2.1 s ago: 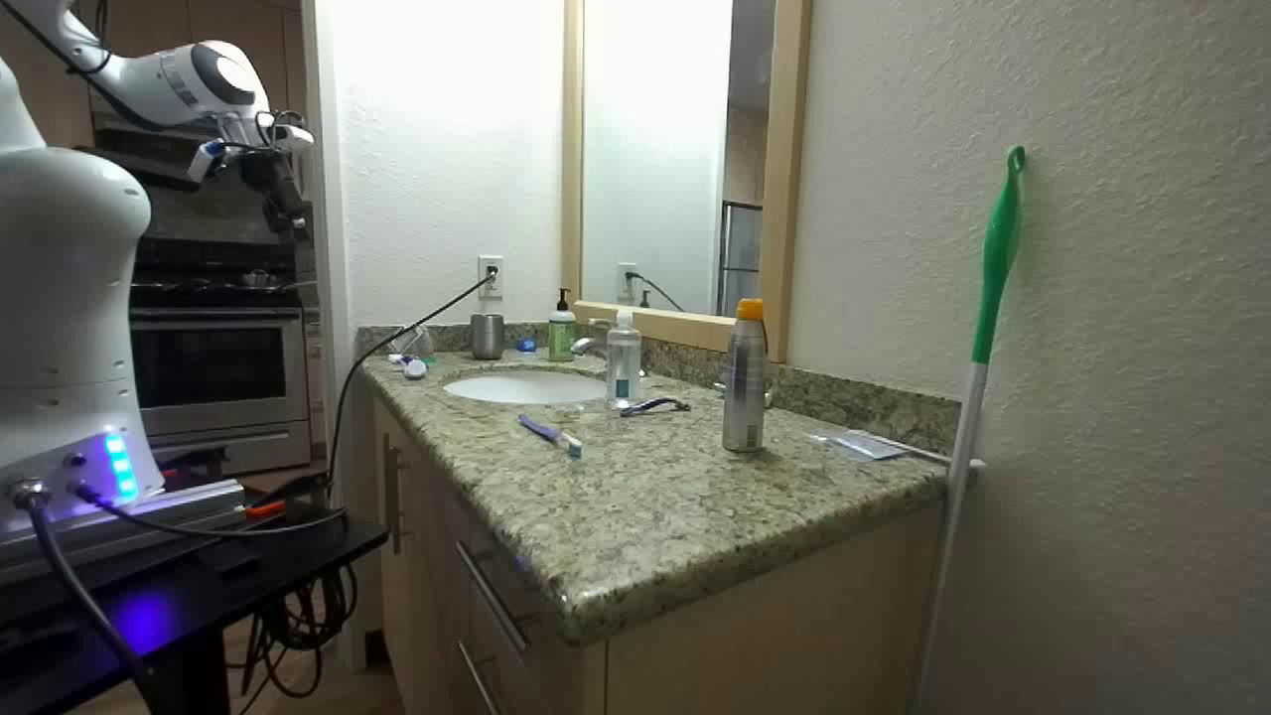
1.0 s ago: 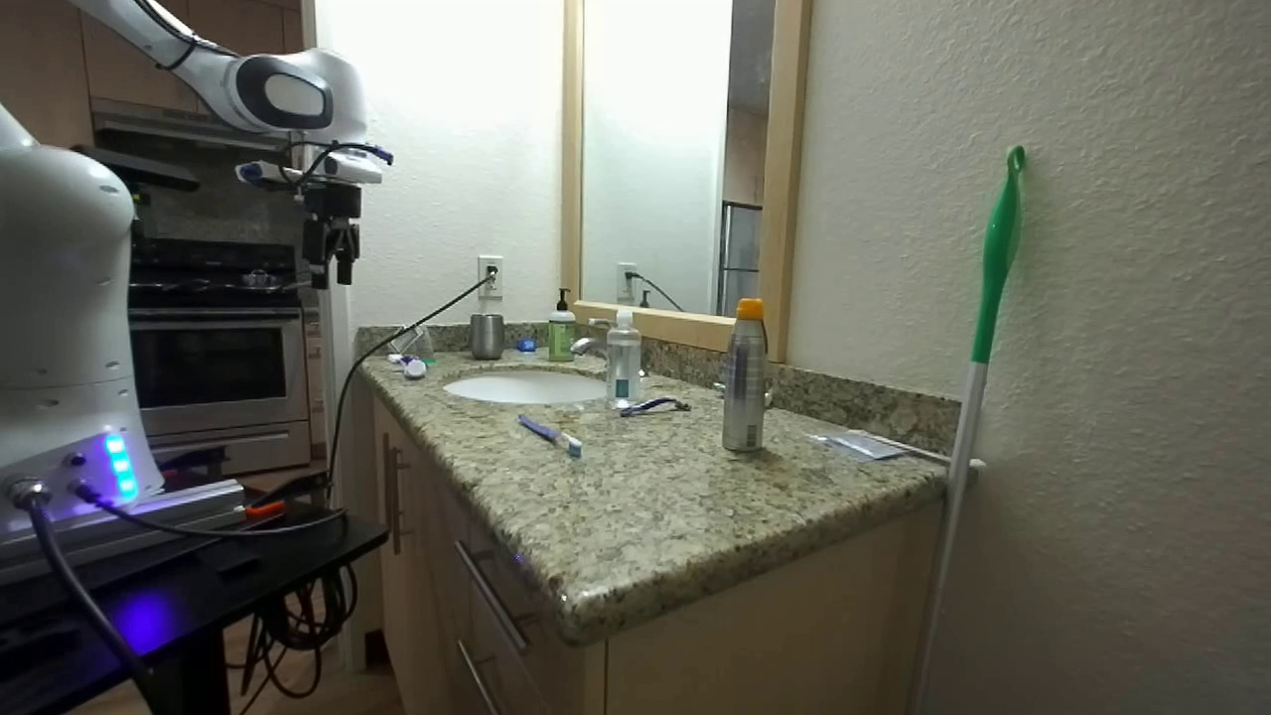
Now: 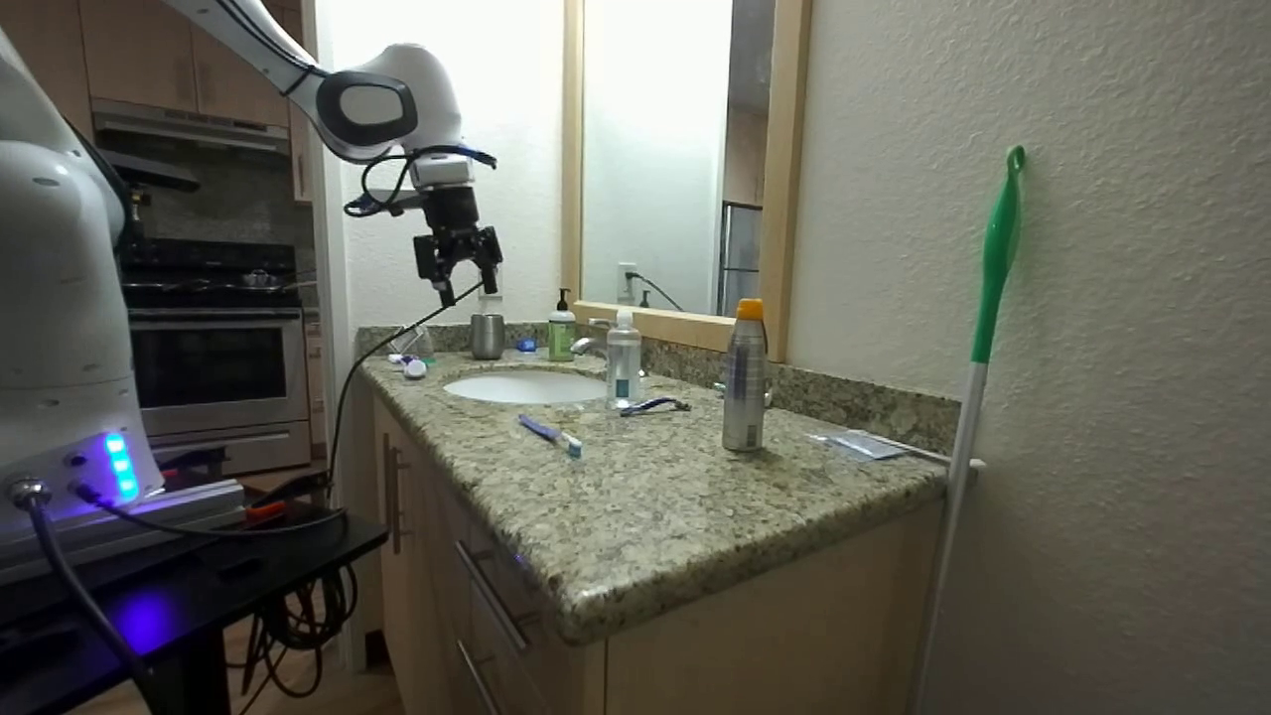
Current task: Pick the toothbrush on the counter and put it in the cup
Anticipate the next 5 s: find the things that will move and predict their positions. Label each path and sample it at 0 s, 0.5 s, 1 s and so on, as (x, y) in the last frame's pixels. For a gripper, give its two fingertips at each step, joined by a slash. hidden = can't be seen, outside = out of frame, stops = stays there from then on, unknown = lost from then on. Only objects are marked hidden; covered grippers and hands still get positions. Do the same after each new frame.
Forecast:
blue toothbrush: (550, 433) (550, 433) (550, 433) (550, 433) (550, 433) (554, 434) (575, 387) (602, 315) (625, 273) (634, 226) (592, 177)
gripper: (450, 305)/(487, 293) (503, 372)/(559, 362) (513, 395)/(571, 387) (527, 432)/(587, 427) (528, 446)/(577, 442) (557, 447)/(573, 445) (598, 395)/(602, 395) (636, 288)/(638, 288) (645, 272)/(647, 271) (663, 196)/(664, 197) (595, 135)/(594, 135)

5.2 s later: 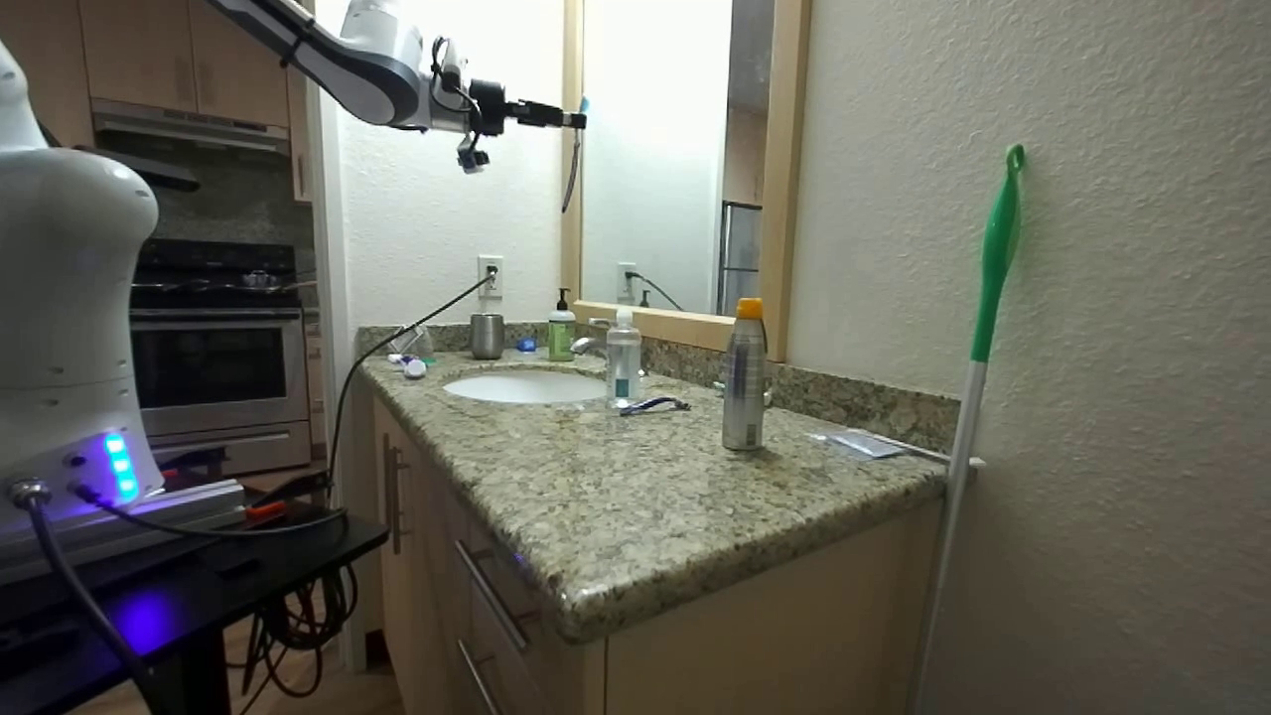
blue toothbrush: (576, 157) (524, 176) (463, 222) (457, 229) (462, 241) (467, 237) (474, 243) (478, 263) (479, 262) (489, 251) (502, 262)
gripper: (582, 127)/(582, 127) (528, 148)/(527, 148) (471, 200)/(469, 200) (473, 201)/(473, 201) (470, 222)/(469, 222) (471, 217)/(469, 217) (482, 229)/(481, 228) (482, 241)/(481, 241) (481, 241)/(480, 241) (493, 227)/(493, 226) (505, 238)/(504, 238)

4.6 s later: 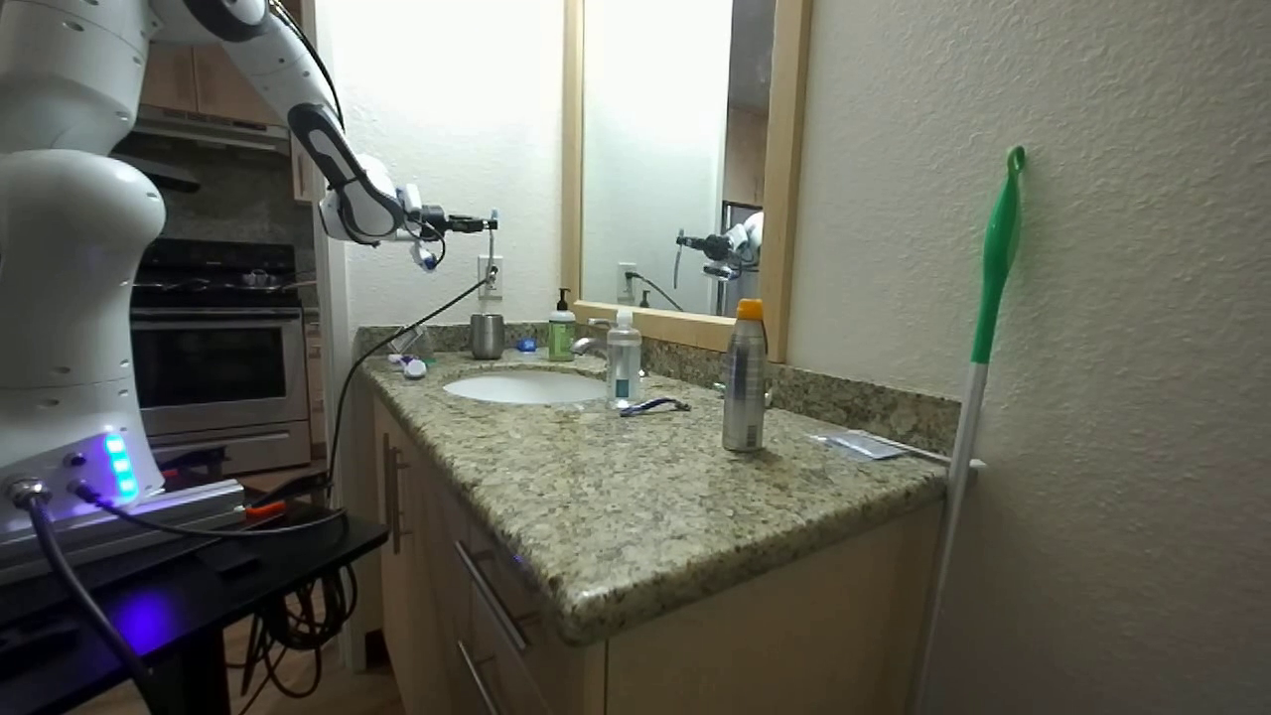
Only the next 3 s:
blue toothbrush: (490, 248) (504, 265) (498, 280) (496, 287) (494, 300) (490, 315) (495, 320)
gripper: (493, 227)/(493, 226) (506, 246)/(506, 246) (505, 257)/(504, 257) (504, 267)/(503, 266) (502, 279)/(501, 278) (495, 297)/(494, 296) (502, 282)/(494, 281)

